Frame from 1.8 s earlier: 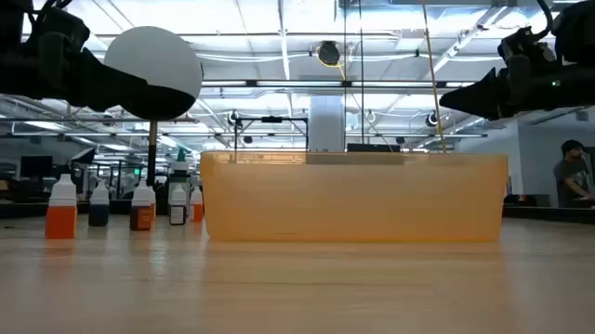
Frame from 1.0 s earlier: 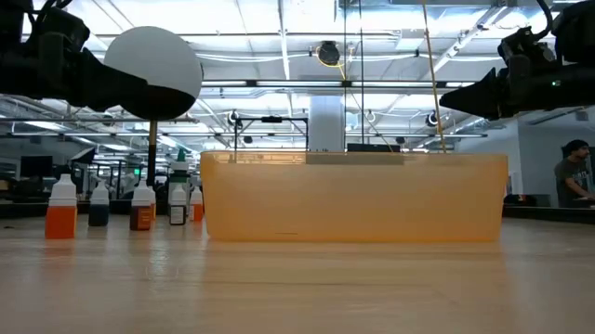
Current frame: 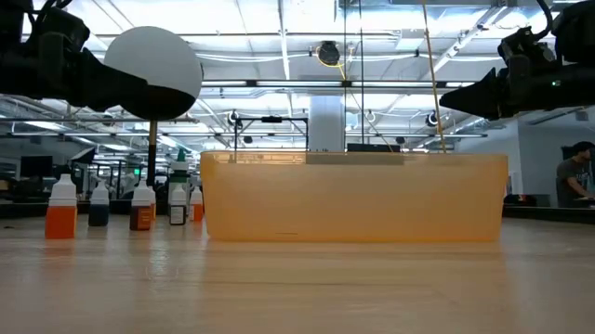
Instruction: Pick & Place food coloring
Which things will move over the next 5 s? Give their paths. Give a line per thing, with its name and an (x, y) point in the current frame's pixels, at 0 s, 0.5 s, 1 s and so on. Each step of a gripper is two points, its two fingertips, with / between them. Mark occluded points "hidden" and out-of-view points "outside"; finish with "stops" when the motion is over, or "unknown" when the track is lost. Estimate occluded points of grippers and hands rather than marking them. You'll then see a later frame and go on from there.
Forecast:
robot's right gripper: (440, 113)/(440, 115) (440, 113)/(440, 115) (440, 113)/(440, 115) (441, 111)/(440, 116) (441, 107)/(440, 116) (443, 65)/(443, 75) (473, 128)/(476, 130) (463, 164)/(466, 162) (481, 200)/(482, 195) (474, 210)/(477, 205) (478, 210)/(479, 205)

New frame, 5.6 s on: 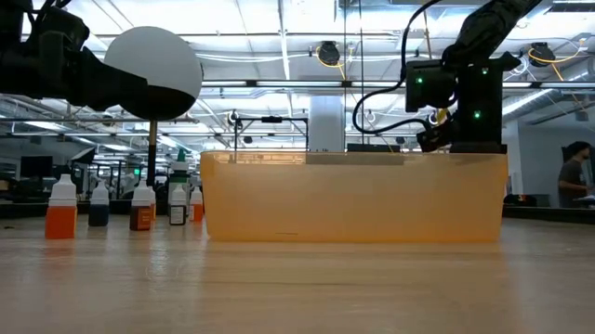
orange food coloring bottle: hidden hidden hidden (409, 117) (372, 104) hidden hidden hidden hidden hidden hidden
robot's right gripper: (476, 201)/(478, 197) (475, 200)/(477, 197) (476, 199)/(476, 198) (424, 135)/(424, 136) (366, 82)/(366, 84) (382, 169)/(380, 169) (399, 201)/(397, 201) (399, 188)/(394, 187) (397, 111)/(398, 110) (419, 149)/(428, 146) (433, 191)/(442, 188)

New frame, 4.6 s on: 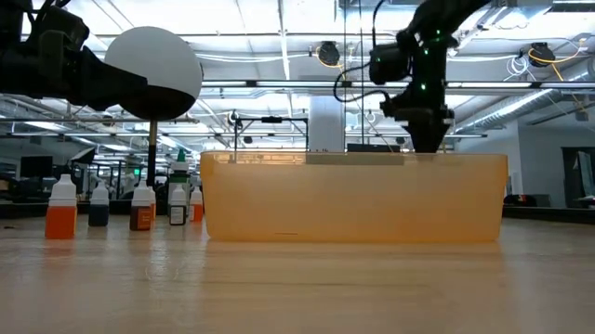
robot's right gripper: (422, 158)/(430, 155) (431, 195)/(440, 192) (427, 206)/(437, 204) (428, 209)/(438, 206) (428, 207)/(437, 204) (425, 198)/(435, 196) (427, 198)/(434, 196) stops

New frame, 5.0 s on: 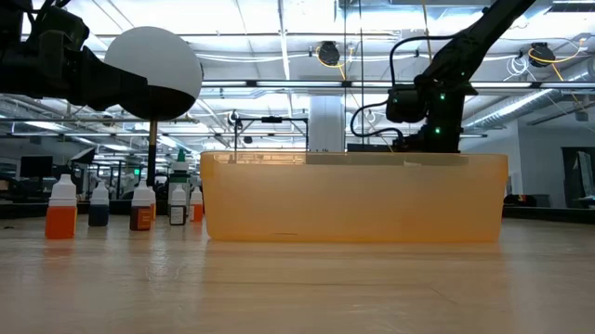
blue food coloring bottle: hidden hidden (351, 79) (405, 129) (405, 187) (410, 212) (414, 214) stops
robot's right gripper: (431, 198)/(433, 197) (412, 171)/(413, 171) (363, 68)/(363, 69) (410, 120)/(408, 121) (406, 176)/(405, 176) (416, 193)/(411, 192) (393, 107)/(391, 115) (409, 107)/(413, 107) (420, 175)/(427, 175) (420, 195)/(427, 195) (424, 205)/(428, 203)

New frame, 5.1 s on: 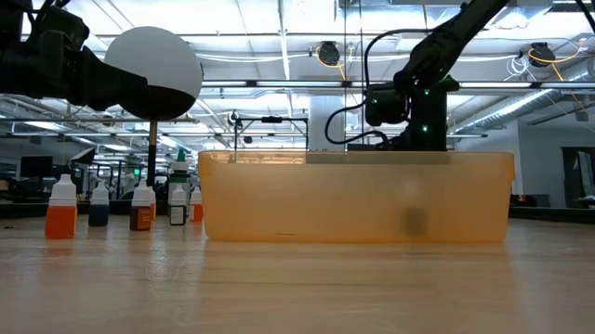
dark food coloring bottle: hidden hidden hidden (395, 104) (429, 197) (432, 204) (436, 211) (439, 216) stops
robot's right gripper: (425, 204)/(429, 202) (424, 204)/(426, 202) (421, 184)/(422, 183) (397, 106)/(396, 108) (427, 169)/(424, 170) (441, 201)/(435, 200) (438, 159)/(429, 163) (381, 121)/(384, 122) (377, 164)/(384, 164) (383, 198)/(388, 196) (385, 199)/(389, 197)

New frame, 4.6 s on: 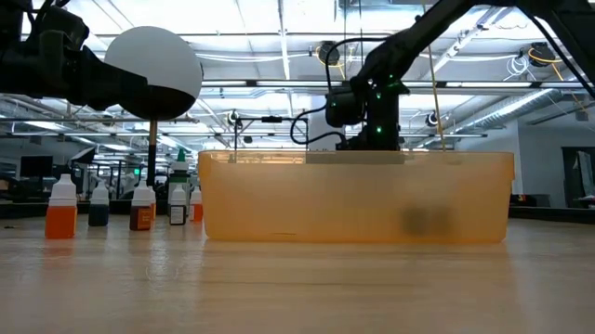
robot's right gripper: (384, 199)/(388, 197) (386, 199)/(389, 197) (387, 183)/(387, 183) (405, 114)/(405, 115) (422, 176)/(420, 175) (424, 189)/(420, 188) (434, 170)/(428, 169) (390, 160)/(388, 156) (380, 173)/(380, 170) (382, 188)/(381, 184) (385, 203)/(385, 198)

